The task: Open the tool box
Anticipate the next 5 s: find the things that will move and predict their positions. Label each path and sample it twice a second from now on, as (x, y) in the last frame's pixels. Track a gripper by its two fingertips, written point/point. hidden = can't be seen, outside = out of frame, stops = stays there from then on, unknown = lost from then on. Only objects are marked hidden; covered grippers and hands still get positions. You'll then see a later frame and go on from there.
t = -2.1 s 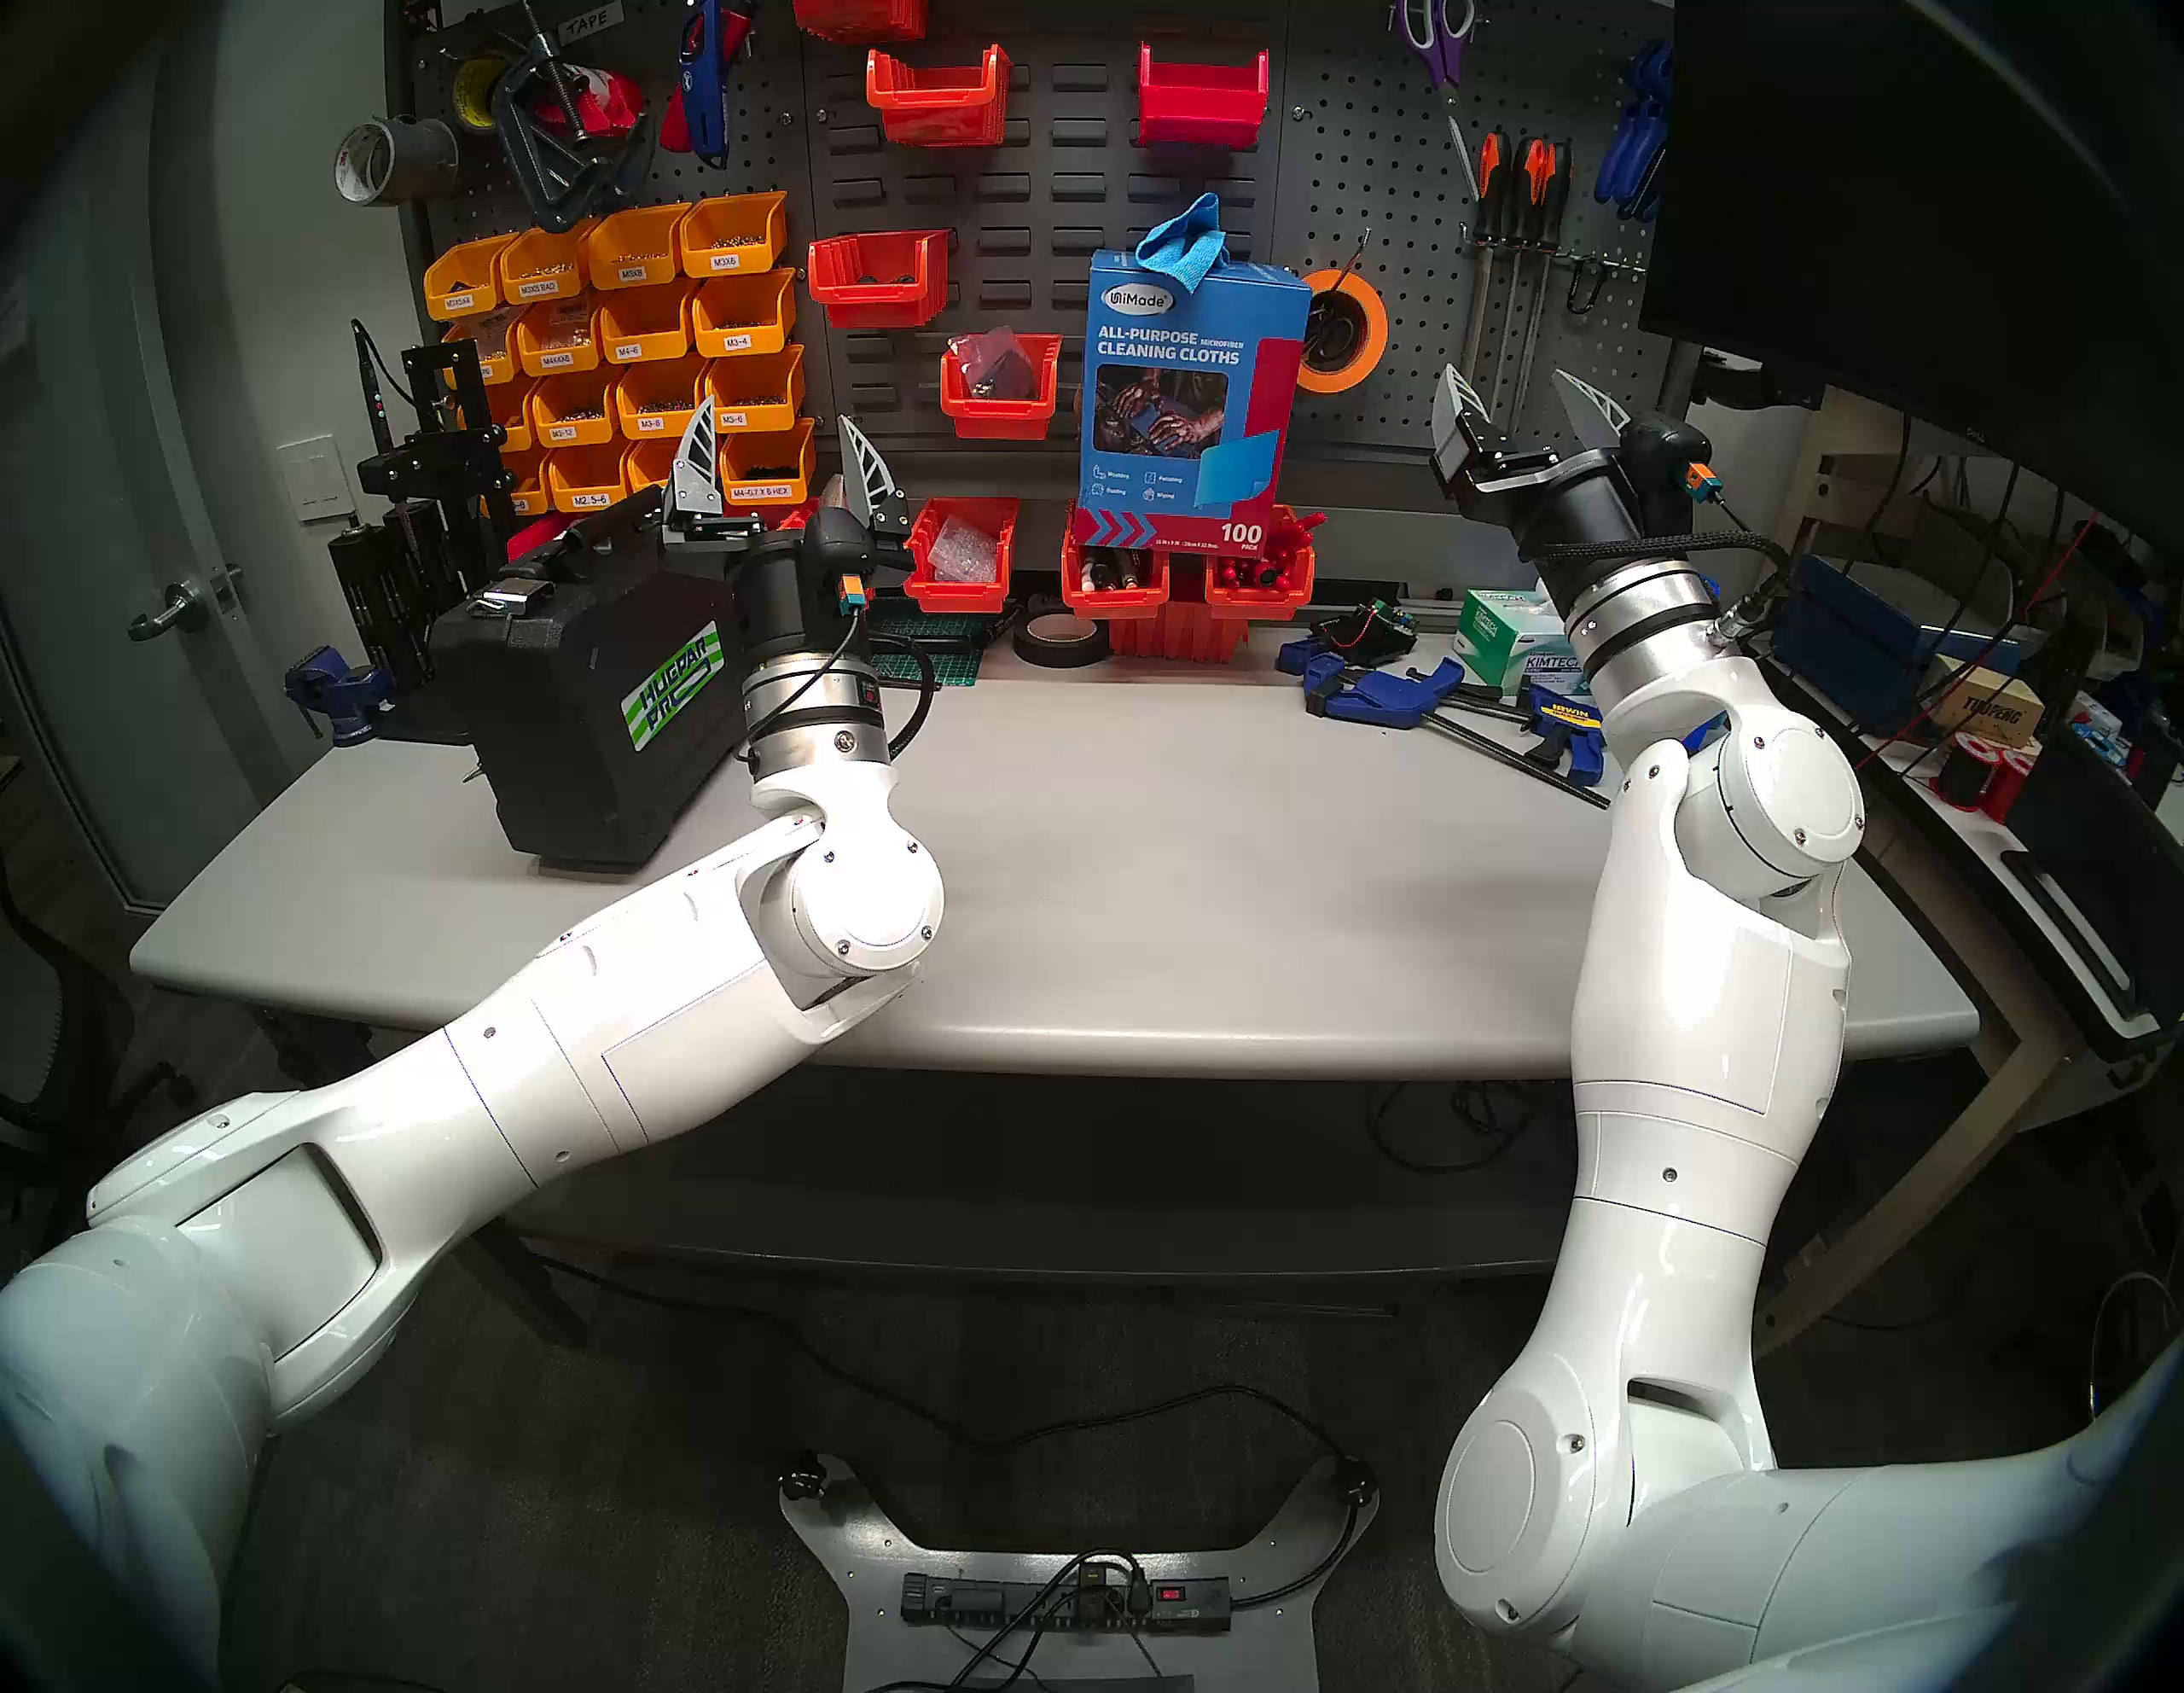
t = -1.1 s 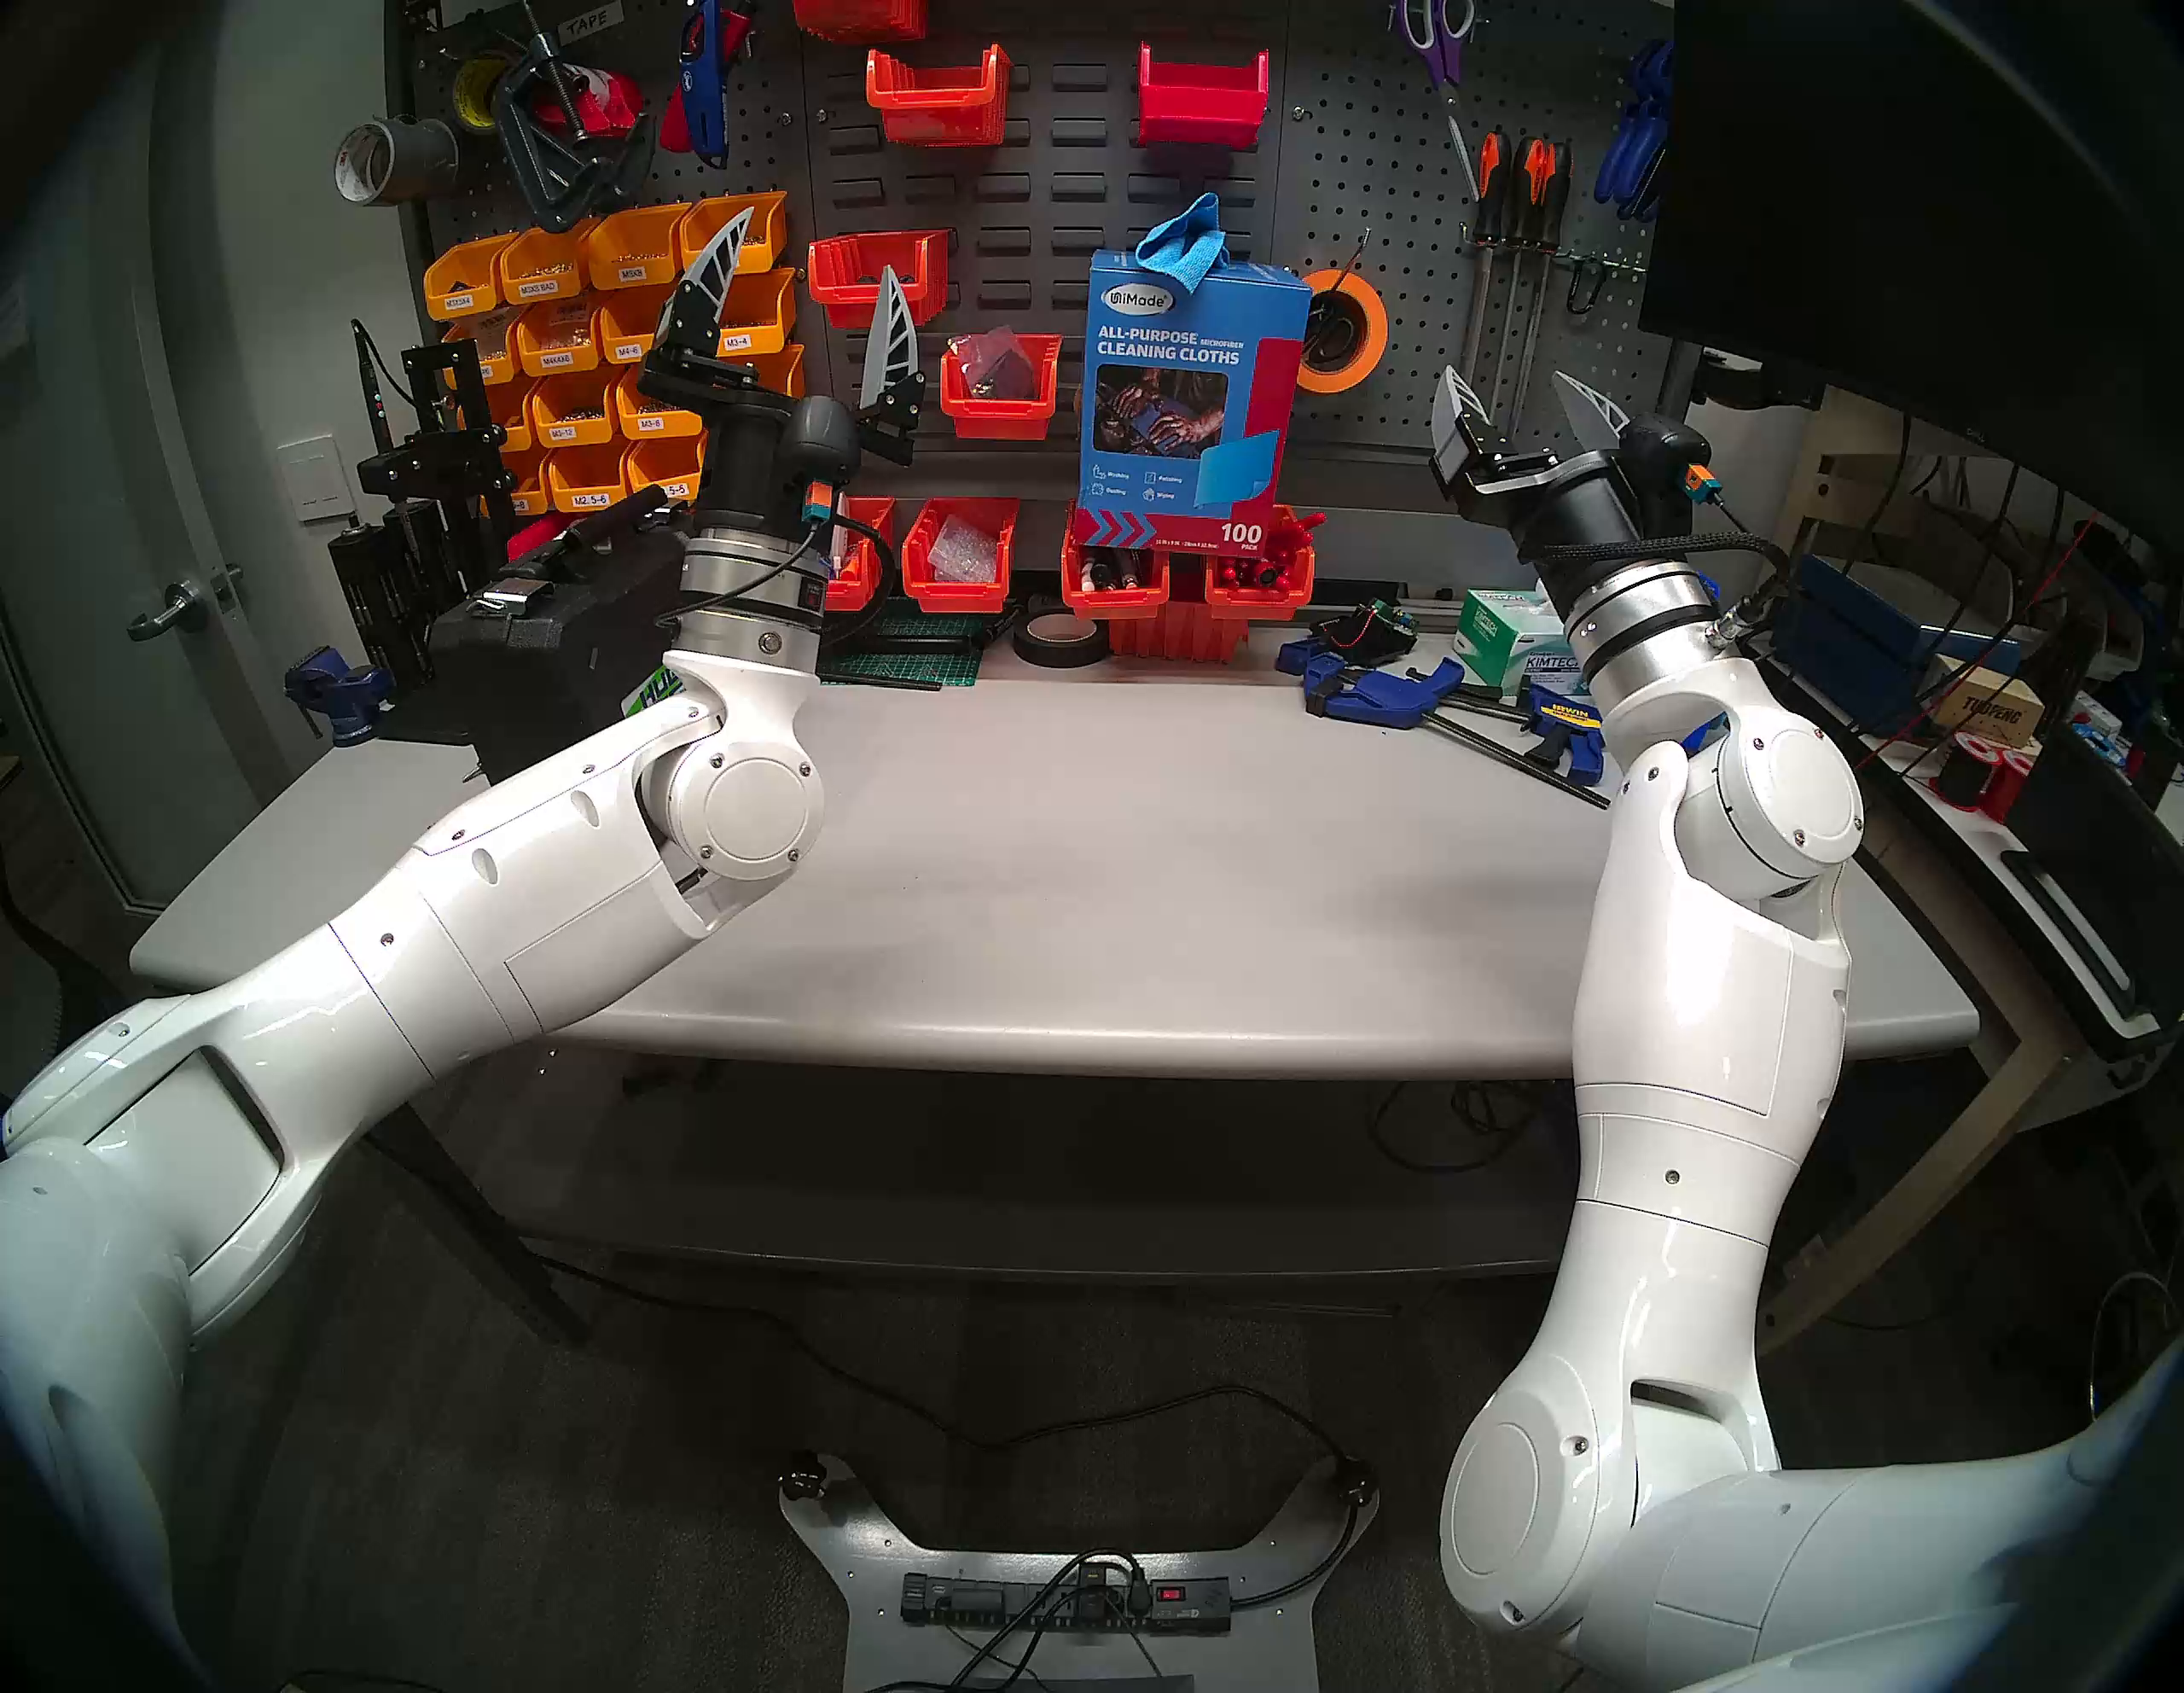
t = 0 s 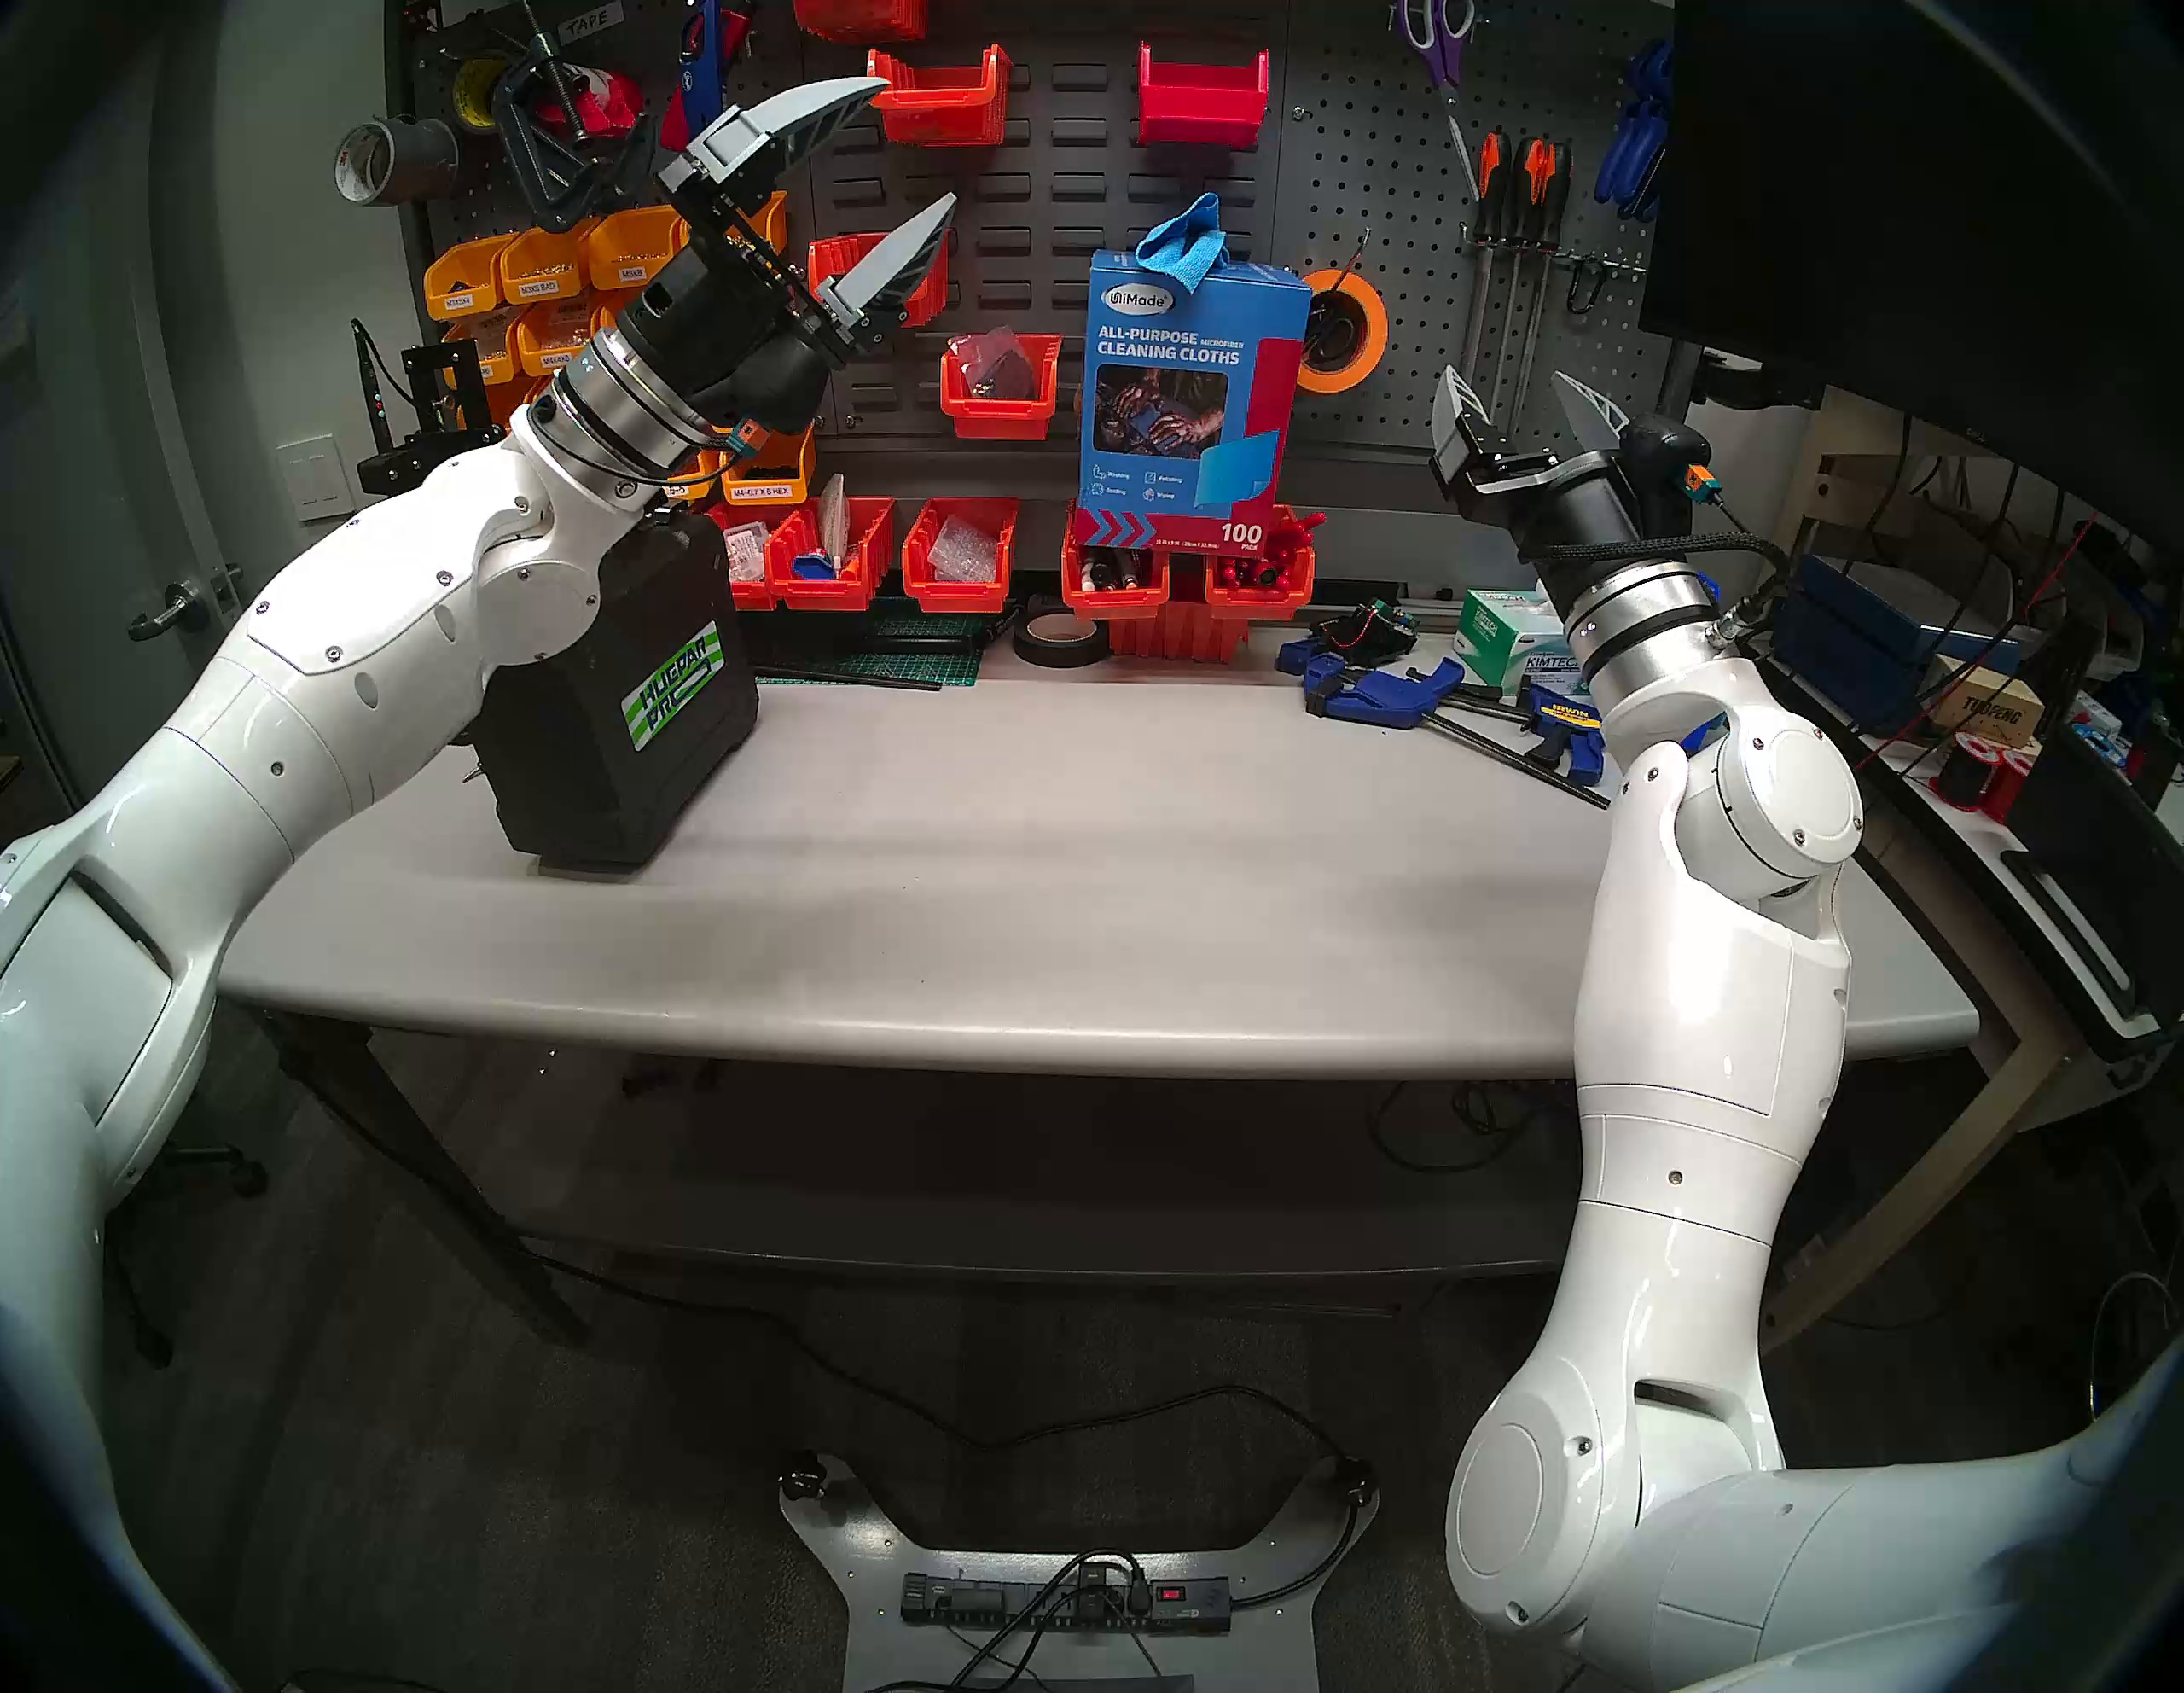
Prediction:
robot's left gripper: (819, 123)/(894, 231) (834, 217)/(860, 312) (827, 309)/(815, 379) (777, 379)/(733, 430) (745, 397)/(690, 435) (717, 401)/(654, 426) (677, 378)/(607, 394) (651, 400)/(578, 410) (644, 449)/(571, 455) (640, 488)/(569, 491) (653, 508)/(582, 509)

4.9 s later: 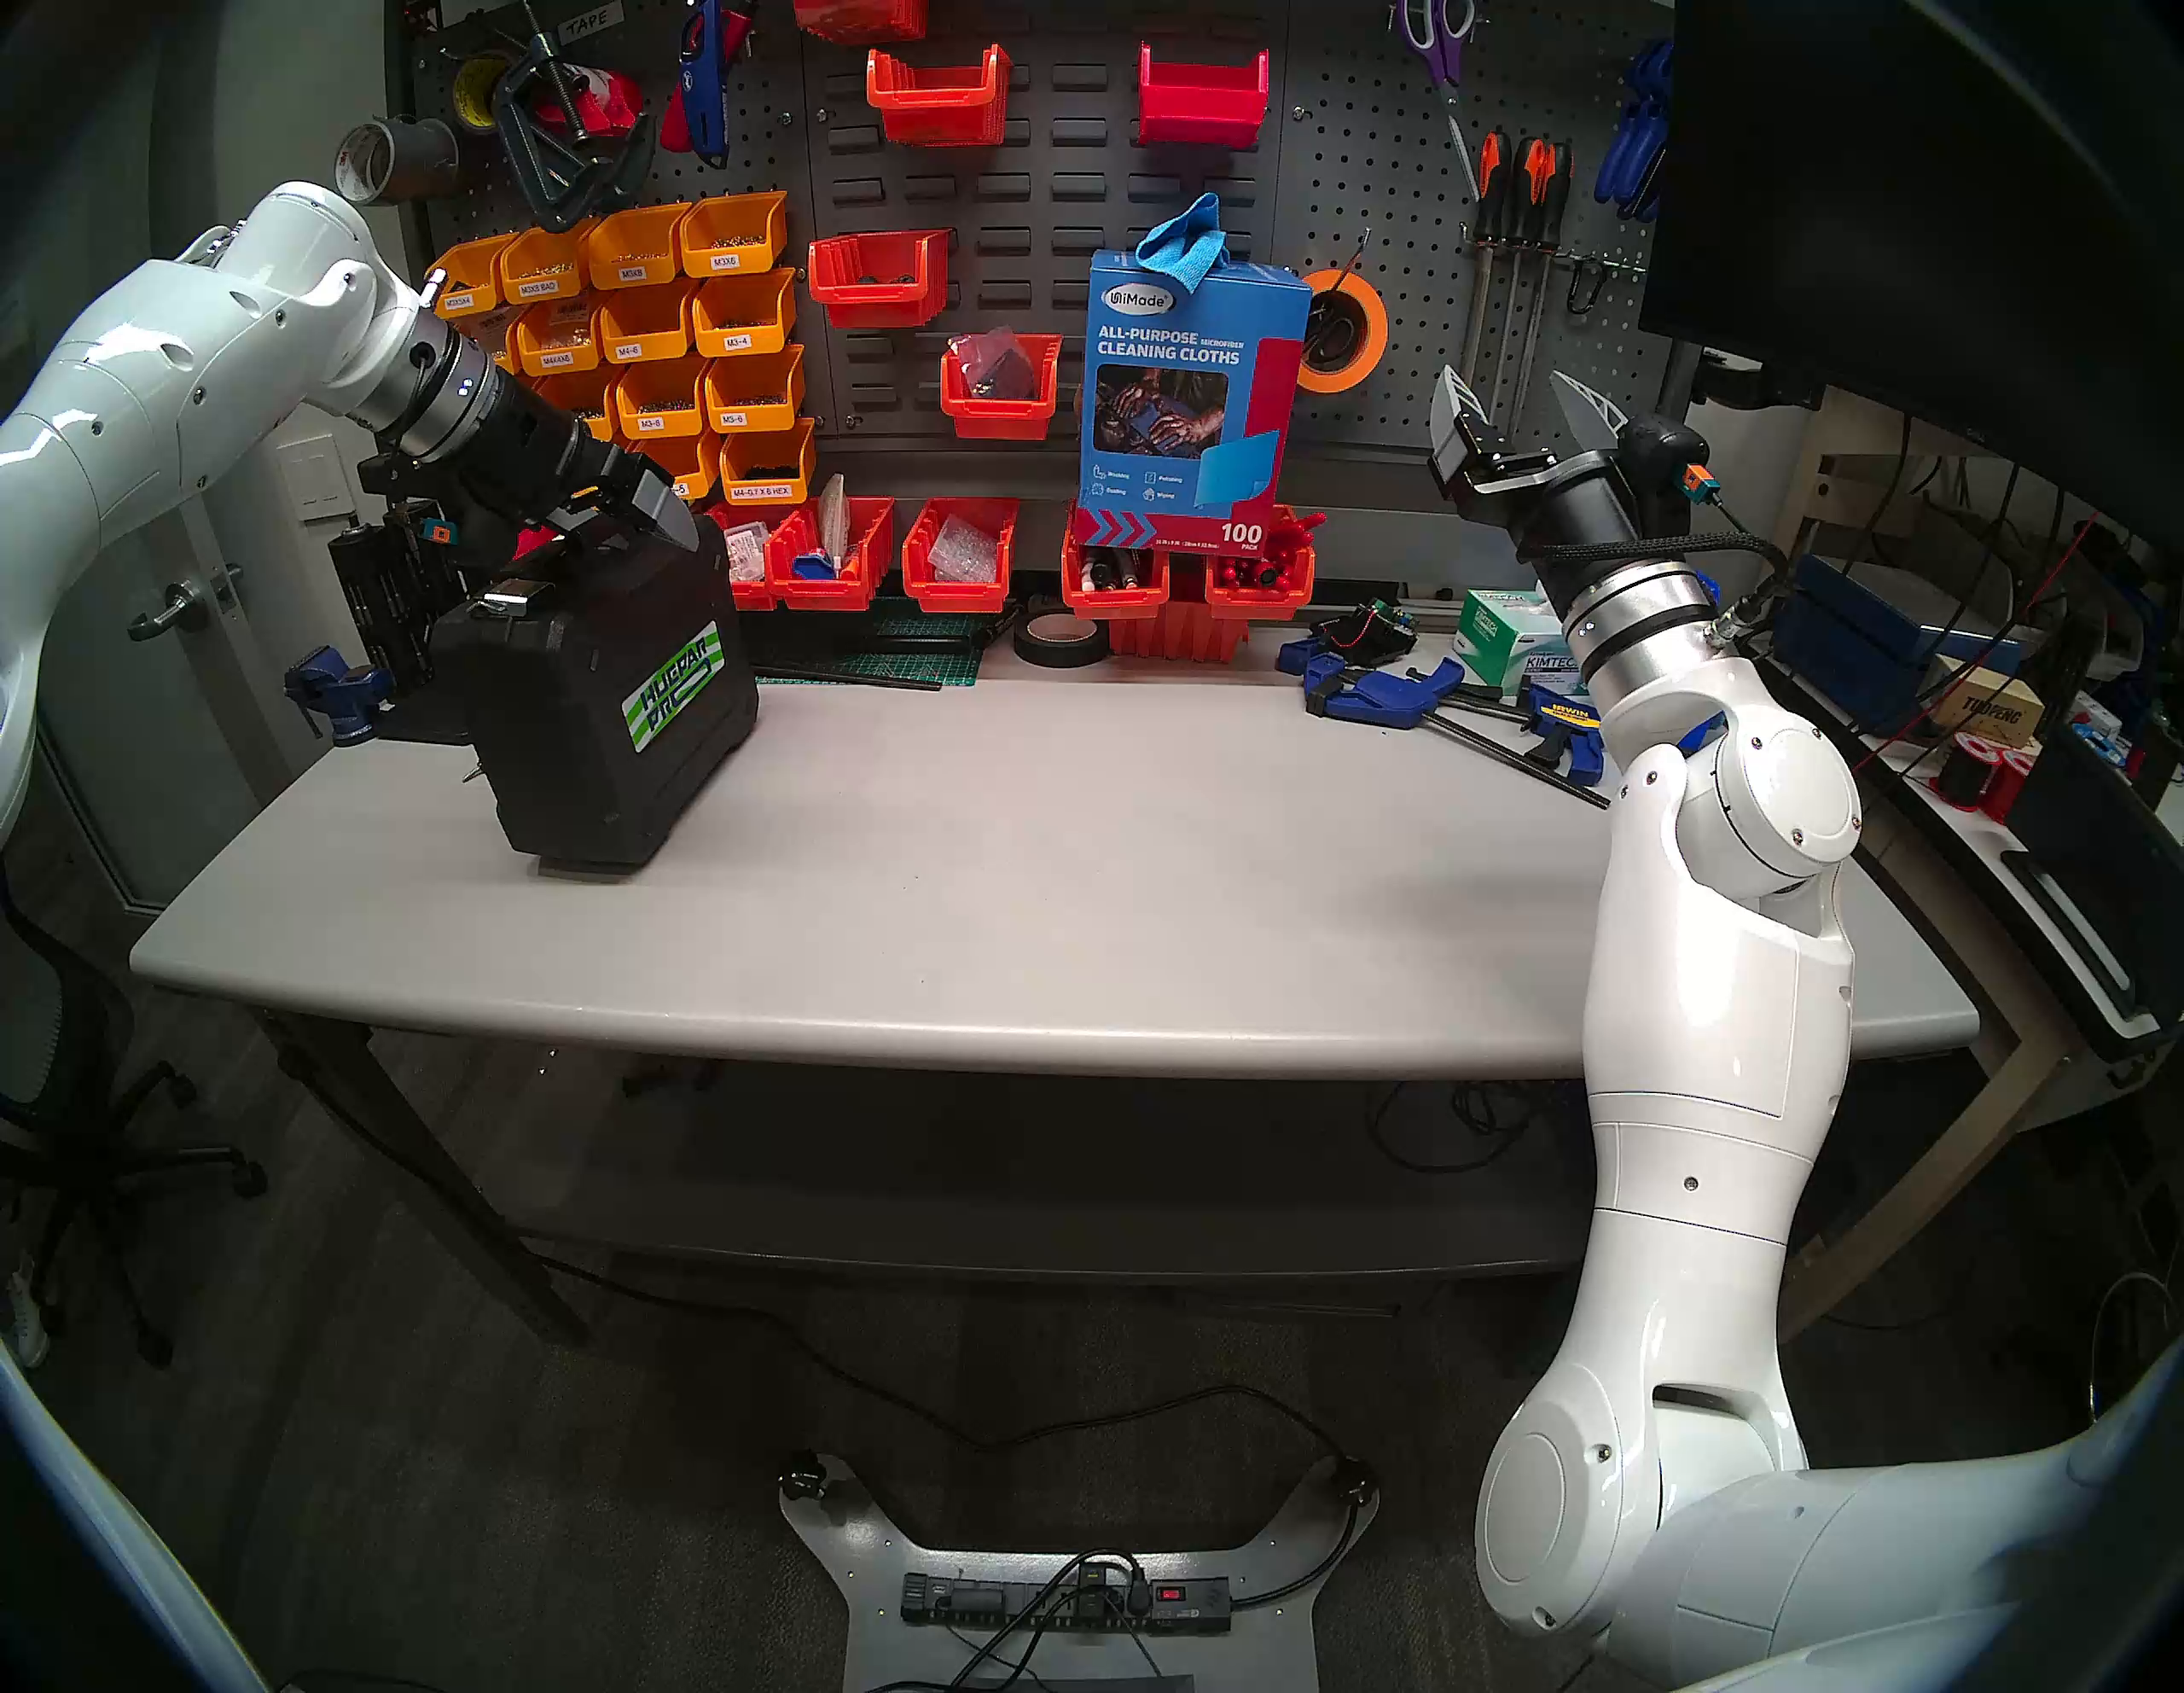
black tool box with green label: (597, 683) (618, 693) (648, 686) (748, 628) (848, 570) (925, 539) (942, 563) (949, 591) (980, 639) (1007, 659) (1049, 655)
robot's left gripper: (653, 507)/(583, 508) (638, 523)/(576, 527) (661, 510)/(654, 513) (774, 446)/(770, 453) (824, 348)/(824, 359) (813, 350)/(817, 361) (787, 394)/(795, 404) (762, 466)/(771, 474) (813, 531)/(819, 536) (829, 532)/(835, 536) (866, 525)/(872, 530)

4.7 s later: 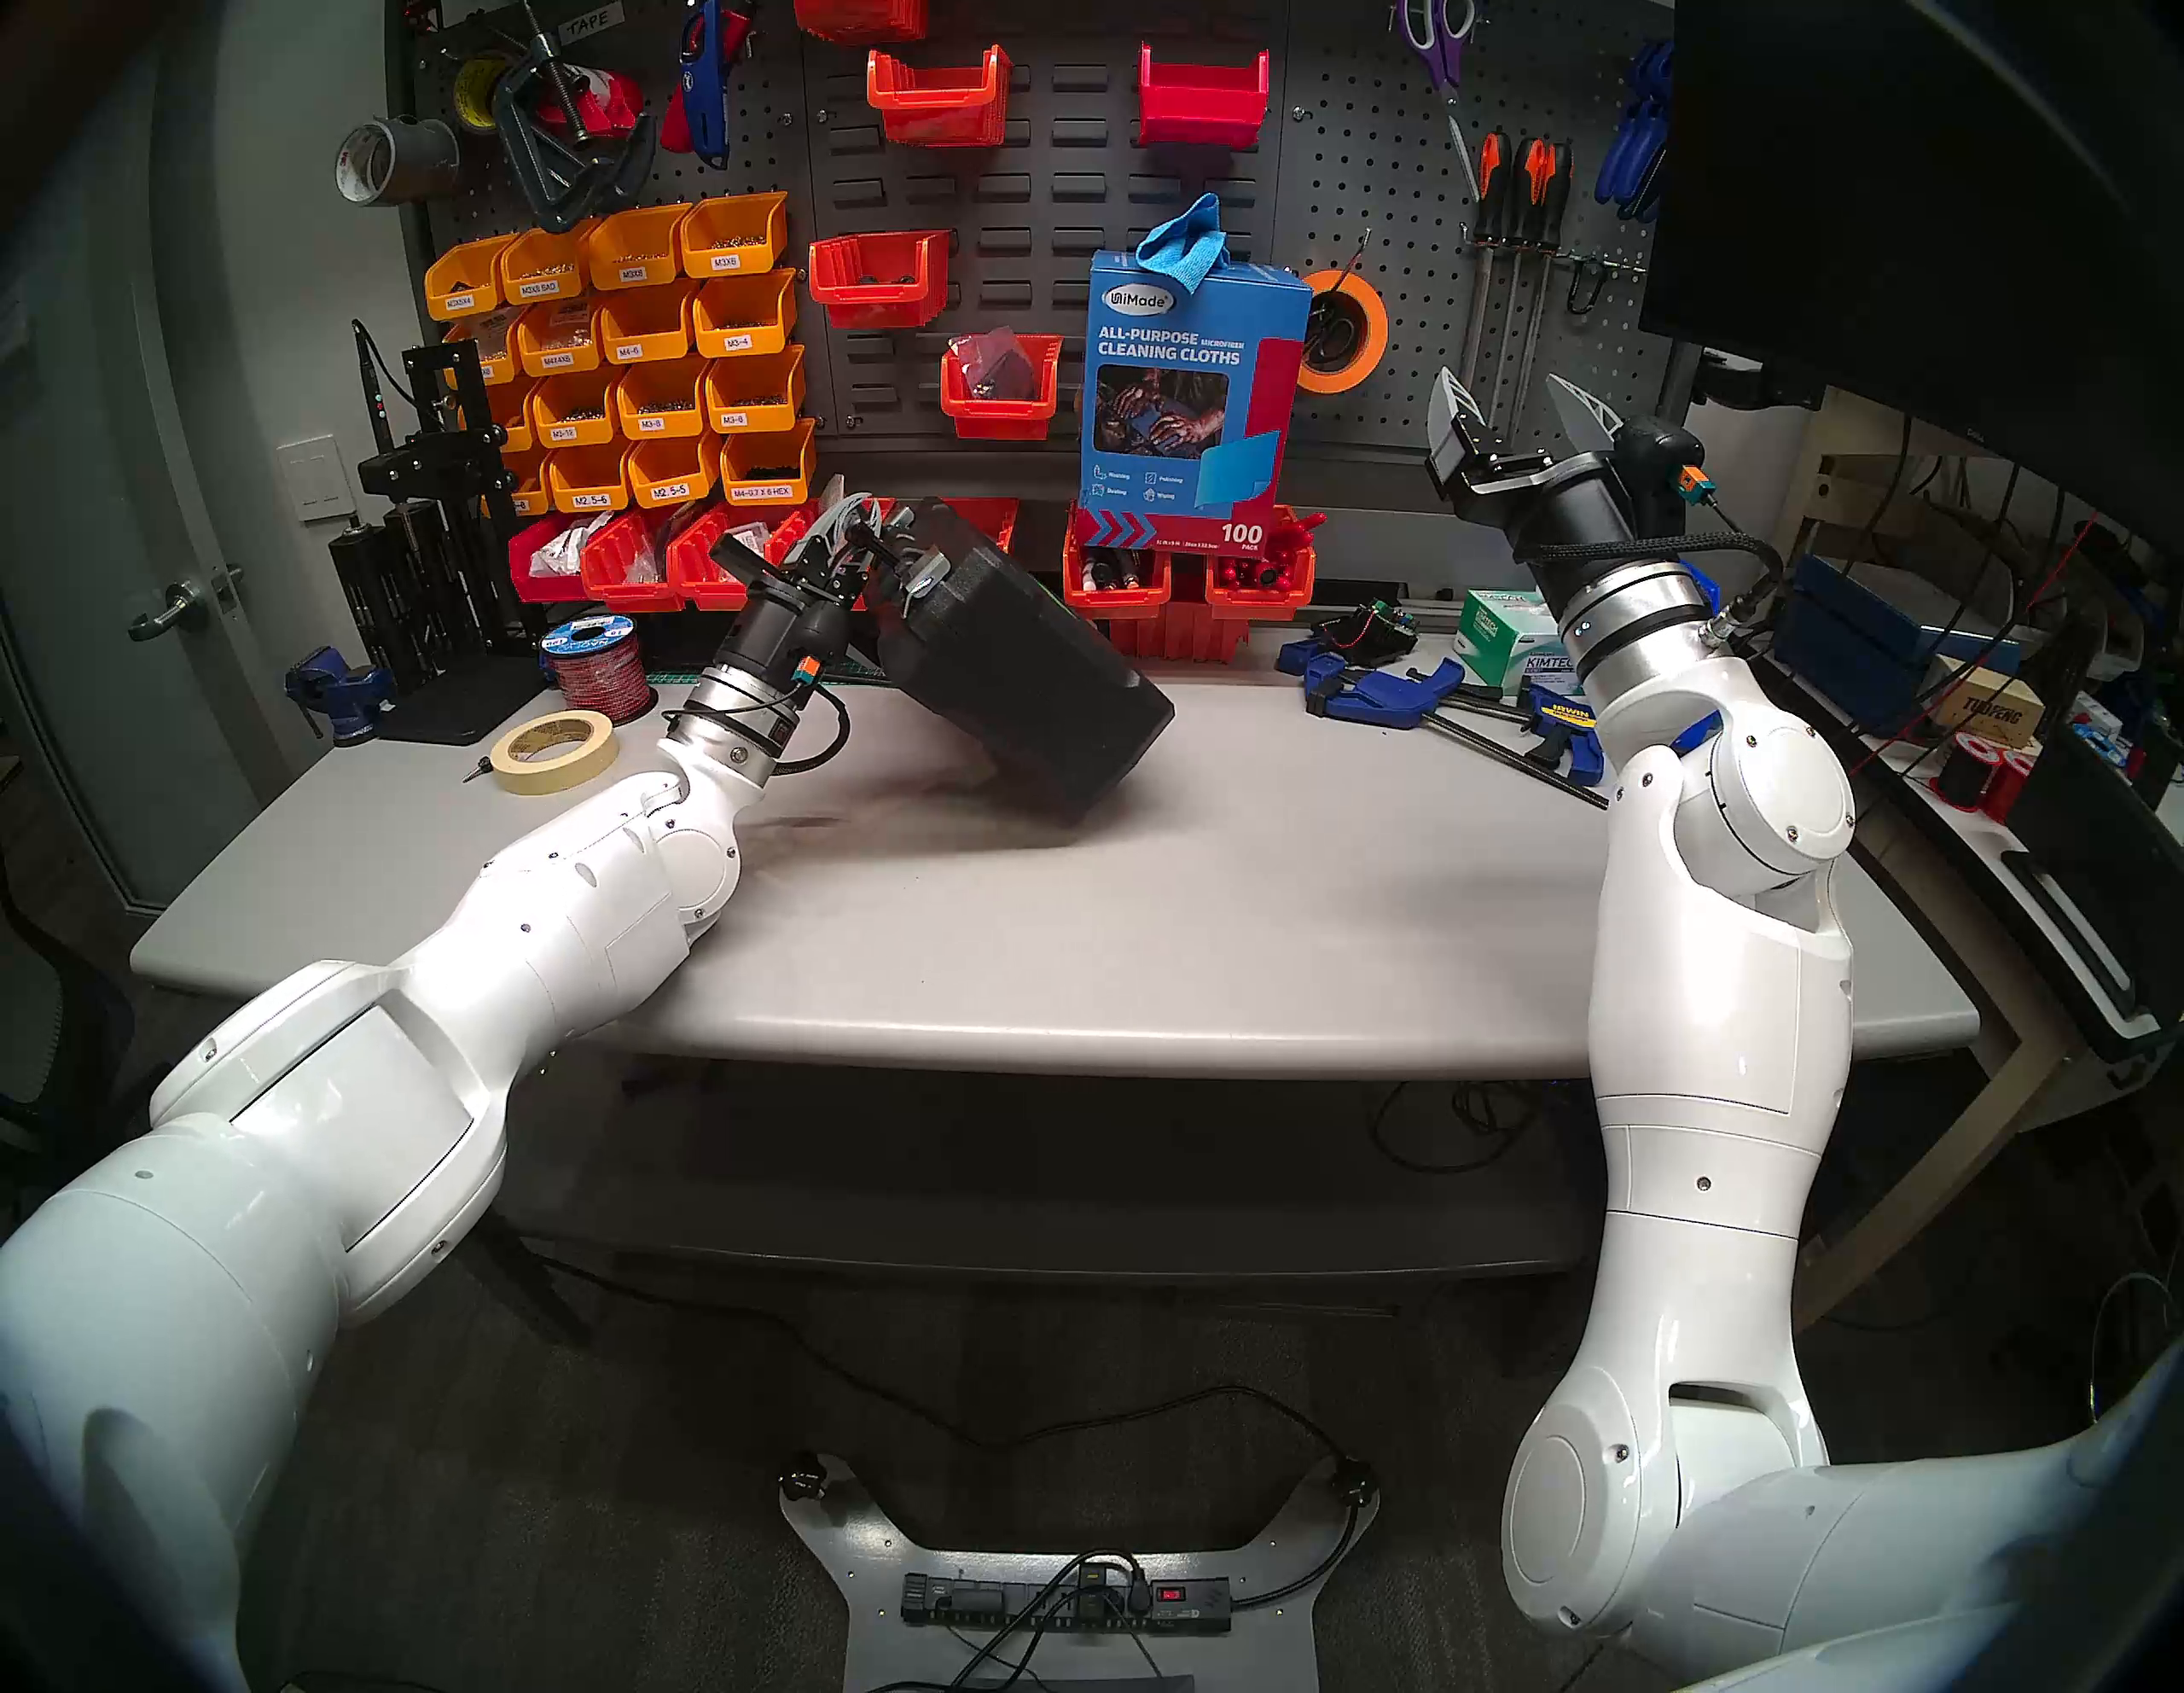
black tool box with green label: (1017, 659) (1070, 653) (1117, 642) (1142, 610) (1127, 556) (1024, 527) (947, 567) (984, 584) (1065, 638) (1087, 718) (1124, 767)
robot's left gripper: (839, 529)/(845, 534) (885, 523)/(891, 527) (960, 512)/(966, 517) (1008, 492)/(1014, 496) (939, 439)/(947, 443) (866, 410)/(874, 412) (807, 439)/(833, 444) (827, 470)/(847, 474) (928, 592)/(947, 597) (897, 750)/(906, 754) (917, 850)/(927, 855)

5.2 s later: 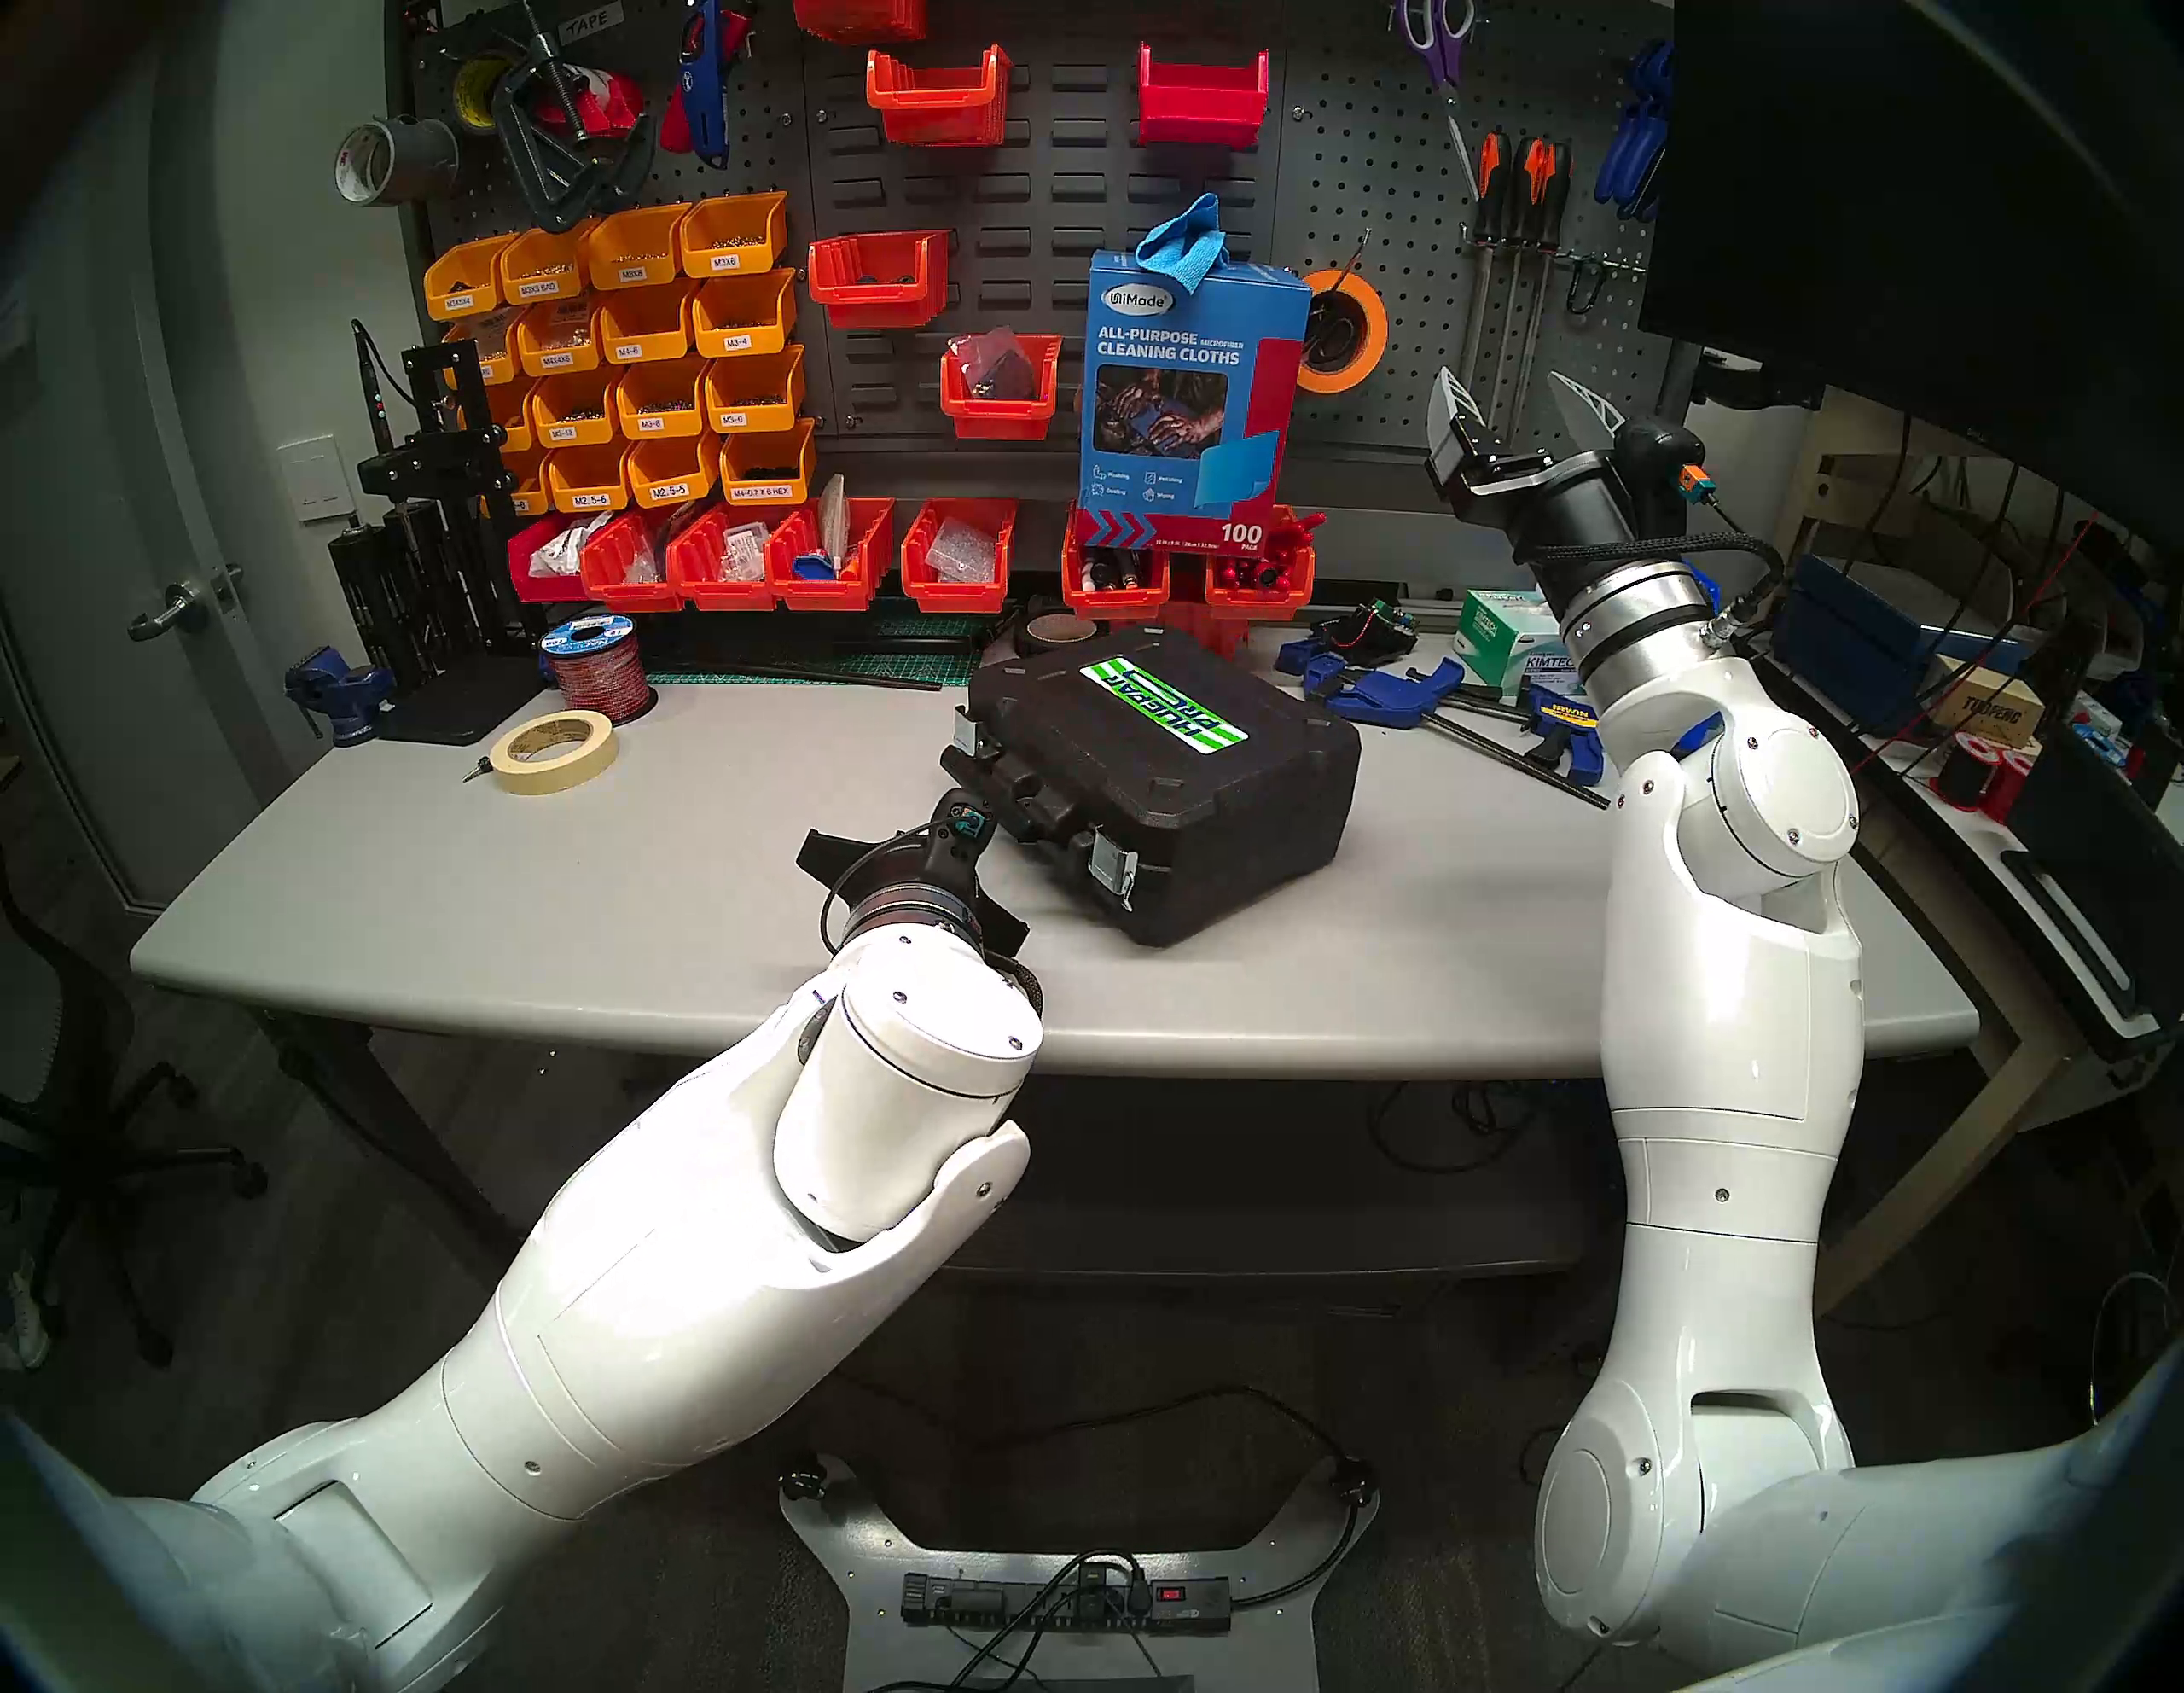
robot's left gripper: (920, 854)/(924, 856) (871, 764)/(876, 766) (746, 664)/(750, 665) (653, 662)/(658, 663) (655, 648)/(660, 649) (633, 602)/(637, 604) (664, 554)/(667, 557) (727, 512)/(730, 516) (774, 547)/(776, 551) (780, 538)/(794, 561) (663, 459)/(756, 565)

